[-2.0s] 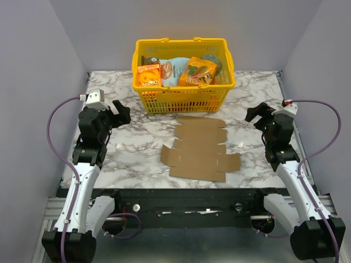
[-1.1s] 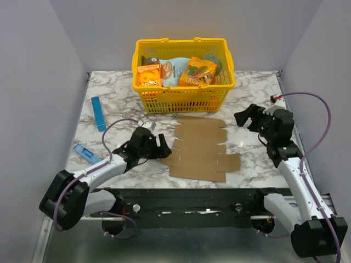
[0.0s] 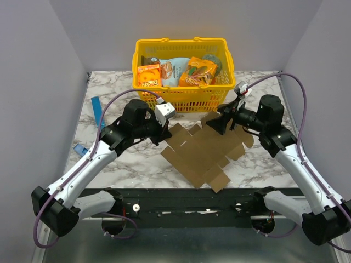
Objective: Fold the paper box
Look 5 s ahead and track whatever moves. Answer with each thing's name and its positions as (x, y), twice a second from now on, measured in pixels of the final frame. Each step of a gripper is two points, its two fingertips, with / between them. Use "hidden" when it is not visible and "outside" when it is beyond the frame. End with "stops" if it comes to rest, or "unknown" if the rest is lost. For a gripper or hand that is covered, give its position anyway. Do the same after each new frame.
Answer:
brown cardboard box blank: (207, 149) (206, 150) (205, 151) (206, 155) (207, 155) (208, 152) (208, 148) (210, 146) (202, 148) (190, 153) (189, 155)
robot's left gripper: (172, 135)/(172, 135) (172, 131)/(172, 131) (173, 131)/(173, 131) (175, 132)/(175, 132) (145, 110)/(161, 120) (159, 130)/(170, 133) (173, 133)/(179, 137) (181, 141)/(182, 142) (182, 122)/(182, 122) (177, 132)/(177, 132) (179, 135)/(179, 135)
robot's right gripper: (206, 122)/(217, 110) (190, 117)/(194, 103) (182, 128)/(183, 115) (179, 126)/(179, 125) (188, 117)/(188, 117) (202, 111)/(202, 111) (205, 109)/(205, 109) (210, 109)/(210, 109) (212, 109)/(226, 98) (205, 115)/(217, 100) (197, 125)/(203, 108)

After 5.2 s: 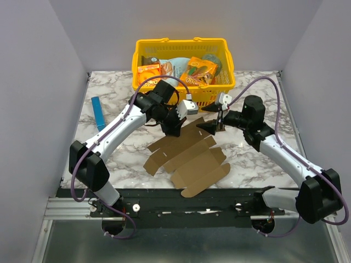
brown cardboard box blank: (189, 156) (188, 156) (186, 158) (189, 162) (190, 158) (190, 157) (194, 155) (198, 151) (200, 151) (203, 152) (205, 154)
robot's left gripper: (180, 136)/(180, 136) (179, 135)/(179, 135) (170, 118)/(180, 132) (151, 116)/(165, 124) (157, 122)/(170, 130) (163, 128)/(171, 134) (168, 135)/(168, 135) (171, 131)/(171, 131) (174, 131)/(174, 131) (177, 132)/(177, 132) (179, 133)/(179, 133)
robot's right gripper: (197, 125)/(201, 110) (196, 124)/(196, 120) (197, 124)/(197, 124) (205, 129)/(205, 129) (208, 126)/(208, 126) (208, 126)/(208, 126) (209, 124)/(209, 124) (217, 109)/(230, 107) (212, 123)/(218, 130) (207, 120)/(211, 129) (206, 122)/(209, 130)

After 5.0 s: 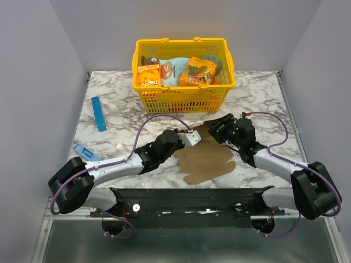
brown cardboard box blank: (205, 154) (207, 155) (210, 154) (210, 147) (208, 143) (209, 141) stops
robot's left gripper: (178, 133)/(178, 133) (179, 135)/(179, 135) (176, 131)/(182, 140) (173, 121)/(188, 133) (175, 131)/(189, 133) (182, 136)/(194, 135) (182, 135)/(193, 133) (181, 139)/(193, 137) (174, 141)/(186, 139) (180, 136)/(190, 134) (185, 136)/(193, 134)
robot's right gripper: (206, 122)/(209, 130) (207, 123)/(209, 128) (208, 126)/(209, 126) (210, 128)/(210, 128) (211, 123)/(211, 123) stops

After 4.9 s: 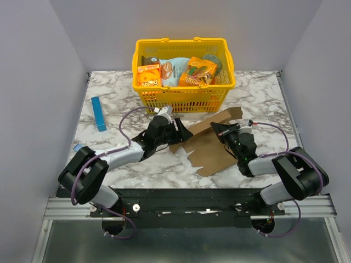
robot's left gripper: (184, 136)/(193, 134) (189, 133)/(196, 131) (192, 131)/(195, 130) (186, 133)/(196, 131) (187, 147)/(194, 147) (181, 151)/(189, 150) (184, 145)/(191, 143) (187, 145)/(191, 144) (190, 140)/(192, 140) (195, 138)/(198, 139) (181, 137)/(190, 142)

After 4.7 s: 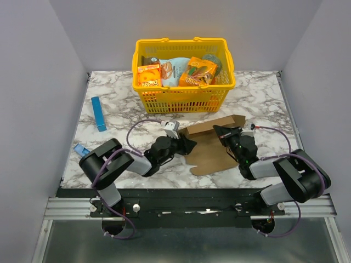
brown cardboard box blank: (212, 144) (211, 144) (211, 145) (212, 145) (213, 146) (214, 147) (215, 148) (217, 146) stops
robot's left gripper: (191, 140)/(196, 142) (170, 129)/(181, 134) (156, 136)/(167, 135) (170, 132)/(178, 133) (178, 138)/(186, 141) (164, 134)/(175, 134) (180, 152)/(188, 152) (188, 159)/(196, 158) (192, 155)/(199, 154) (193, 154)/(198, 153) (194, 150)/(198, 150)

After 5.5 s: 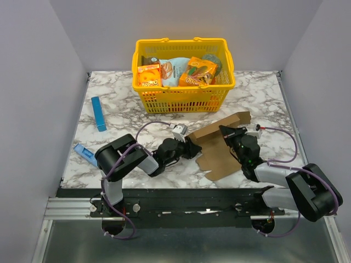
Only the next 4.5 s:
brown cardboard box blank: (220, 145) (220, 148) (220, 150) (218, 151) (219, 152) (221, 153) (223, 152) (224, 151) (225, 148) (223, 148)
robot's left gripper: (198, 146)/(201, 147) (203, 147)/(205, 148) (194, 145)/(201, 150) (172, 132)/(183, 137) (165, 140)/(175, 143) (185, 130)/(194, 133) (196, 143)/(204, 145) (197, 142)/(208, 147) (177, 149)/(189, 158) (184, 150)/(188, 154)
robot's right gripper: (220, 126)/(220, 126) (221, 129)/(221, 129) (222, 130)/(222, 130) (222, 131)/(222, 131) (223, 131)/(223, 131) (224, 133)/(224, 133) (224, 132)/(224, 132) (226, 131)/(226, 131) (226, 127)/(226, 127) (224, 128)/(224, 128)

